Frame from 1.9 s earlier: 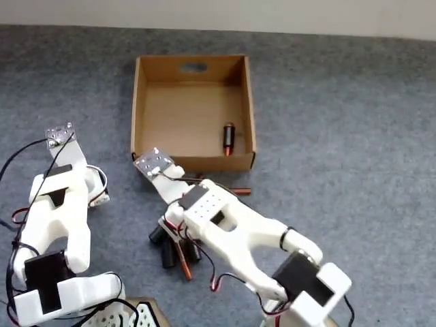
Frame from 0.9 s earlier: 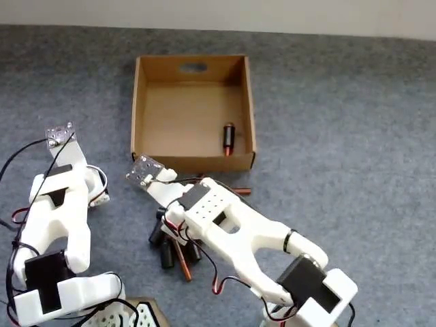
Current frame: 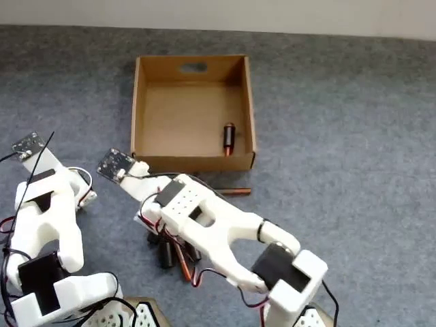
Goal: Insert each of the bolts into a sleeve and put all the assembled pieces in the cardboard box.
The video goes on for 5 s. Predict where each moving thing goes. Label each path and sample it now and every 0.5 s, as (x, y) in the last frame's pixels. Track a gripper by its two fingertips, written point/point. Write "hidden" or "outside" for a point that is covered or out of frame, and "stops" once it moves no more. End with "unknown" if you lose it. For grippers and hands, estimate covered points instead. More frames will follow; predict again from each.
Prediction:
black sleeve: hidden hidden hidden hidden hidden hidden (291, 232) (290, 232) (290, 234) (288, 228) (285, 220)
left gripper: (71, 207)/(77, 204) (71, 207)/(77, 204) (71, 207)/(77, 204) (71, 207)/(77, 204) (71, 207)/(77, 204) (71, 207)/(77, 204) (71, 207)/(77, 204) (71, 207)/(77, 204) (71, 207)/(77, 204) (89, 204)/(96, 203) (111, 200)/(119, 202)
right gripper: (153, 230)/(168, 212) (162, 221)/(176, 205) (160, 229)/(174, 213) (162, 232)/(173, 219) (173, 217)/(184, 206) (256, 213)/(270, 209) (281, 228)/(296, 226) (282, 233)/(297, 231) (284, 236)/(298, 233) (281, 229)/(296, 227) (277, 220)/(293, 218)

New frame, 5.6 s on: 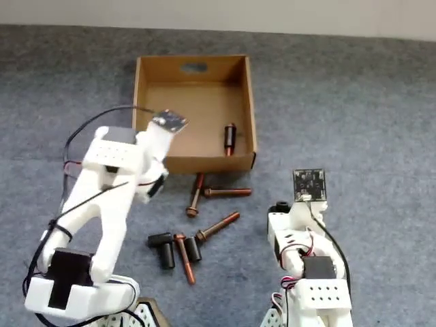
copper bolt: (196, 196) (196, 196) (195, 196) (183, 199) (161, 201) (140, 203) (119, 206) (118, 200) (117, 193) stops
left gripper: (138, 196)/(146, 201) (183, 193)/(202, 203) (185, 203)/(198, 209) (173, 201)/(181, 211) (143, 206)/(153, 220) (113, 211)/(125, 230) (83, 217)/(97, 239) (84, 209)/(103, 224) (86, 201)/(108, 208) (89, 205)/(112, 209) (91, 210)/(118, 214)

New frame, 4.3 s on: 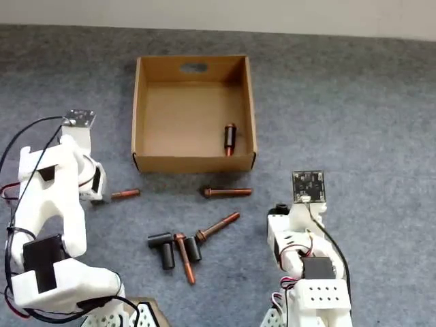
copper bolt: (116, 196) (116, 196) (116, 196) (116, 184) (117, 177) (117, 176) (117, 177) (117, 178) (117, 178) (110, 190) (112, 208)
left gripper: (87, 200)/(106, 203) (92, 213)/(121, 219) (89, 206)/(114, 206) (88, 192)/(108, 188) (91, 184)/(111, 178) (97, 180)/(117, 173) (101, 182)/(118, 175) (103, 187)/(116, 181) (105, 193)/(114, 187) (104, 200)/(114, 195) (104, 214)/(115, 215)

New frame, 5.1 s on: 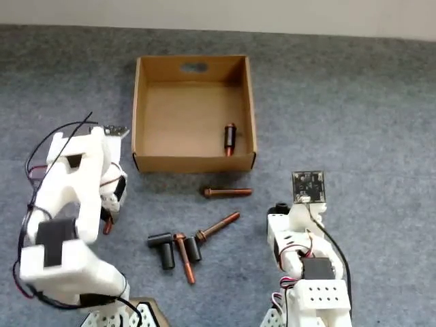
black sleeve: (281, 211) (281, 211) (281, 211) (281, 211) (281, 211) (274, 206) (233, 196) (186, 188) (188, 175) (196, 170) (196, 170)
copper bolt: (112, 212) (128, 214) (134, 216) (134, 217) (134, 217) (135, 215) (129, 213) hidden (151, 120) (184, 114) (184, 118)
left gripper: (104, 217)/(115, 220) (120, 218)/(136, 223) (130, 209)/(145, 214) (131, 207)/(145, 213) (134, 203)/(146, 208) (134, 202)/(145, 206) (115, 189)/(127, 192) (107, 154)/(122, 154) (144, 110)/(162, 108) (176, 104)/(194, 105) (175, 108)/(194, 110)
right gripper: (272, 210)/(290, 208) (272, 210)/(290, 208) (272, 210)/(290, 208) (272, 210)/(290, 208) (272, 210)/(290, 208) (264, 204)/(282, 202) (222, 195)/(240, 188) (174, 189)/(192, 177) (175, 177)/(193, 163) (184, 173)/(199, 158) (184, 172)/(199, 158)

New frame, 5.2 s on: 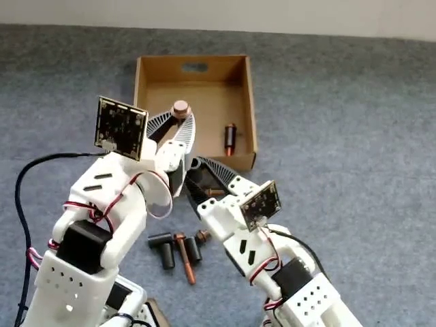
copper bolt: (181, 122) (181, 122) (182, 124) (184, 130) (186, 137) (186, 140) (192, 145) (191, 153) (192, 161) (195, 169) (197, 176)
left gripper: (172, 112)/(191, 114) (172, 112)/(192, 114) (173, 114)/(193, 116) (174, 119)/(196, 119) (176, 128)/(198, 128) (176, 132)/(198, 132) (182, 135)/(202, 137) (181, 142)/(201, 145) (182, 149)/(203, 154) (185, 156)/(206, 163) (136, 148)/(155, 150)

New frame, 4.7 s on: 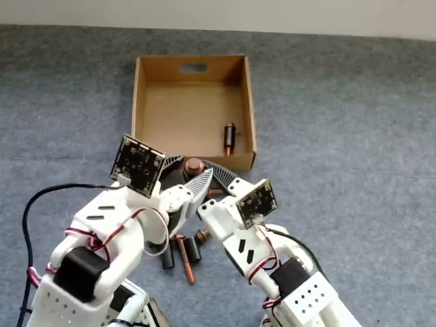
black sleeve: (196, 174) (202, 176) (229, 175) (259, 149) hidden (215, 109) (211, 130) (212, 136) (223, 137) stops
copper bolt: (196, 176) (202, 178) (229, 177) (257, 142) (243, 111) (219, 113) (212, 135) (213, 139) (223, 140) stops
left gripper: (183, 157)/(212, 169) (115, 156)/(129, 155) (95, 202)/(103, 201) (99, 207)/(107, 207) (106, 211)/(114, 212) stops
right gripper: (183, 173)/(202, 161) (188, 175)/(208, 164) (216, 173)/(237, 167) (243, 136)/(268, 132) (234, 106)/(252, 103) (211, 110)/(226, 109) (204, 132)/(219, 131) (205, 139)/(221, 138) (214, 136)/(232, 136) (216, 118)/(235, 117) (223, 78)/(245, 76)

